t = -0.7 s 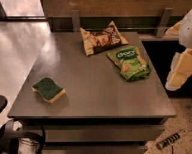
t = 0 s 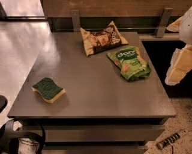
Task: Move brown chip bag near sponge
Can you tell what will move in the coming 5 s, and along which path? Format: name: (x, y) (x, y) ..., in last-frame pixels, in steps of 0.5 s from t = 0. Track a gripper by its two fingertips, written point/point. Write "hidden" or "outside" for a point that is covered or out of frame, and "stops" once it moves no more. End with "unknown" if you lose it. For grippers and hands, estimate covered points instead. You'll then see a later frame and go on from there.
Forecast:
robot gripper with yellow fingers: (169, 83)/(168, 28) (154, 65)/(154, 24) (138, 47)/(141, 19) (122, 35)/(127, 17) (113, 37)/(118, 19) (107, 40)/(112, 22) (100, 45)/(105, 27) (94, 49)/(100, 31) (92, 54)/(97, 35) (91, 52)/(95, 39) (91, 50)/(94, 41)

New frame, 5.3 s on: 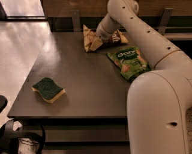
brown chip bag: (104, 38) (105, 38) (107, 36) (111, 34) (113, 31) (114, 34) (115, 37) (115, 39) (114, 40) (113, 48) (110, 52)
robot gripper with yellow fingers: (91, 50)/(94, 42) (92, 49)/(95, 40) (95, 46)/(97, 37) (98, 44)/(101, 34) (99, 42)/(101, 32) (98, 45)/(101, 35) (98, 48)/(101, 38) (97, 51)/(100, 40) (96, 51)/(99, 40) (94, 59)/(98, 48) (91, 63)/(95, 51)

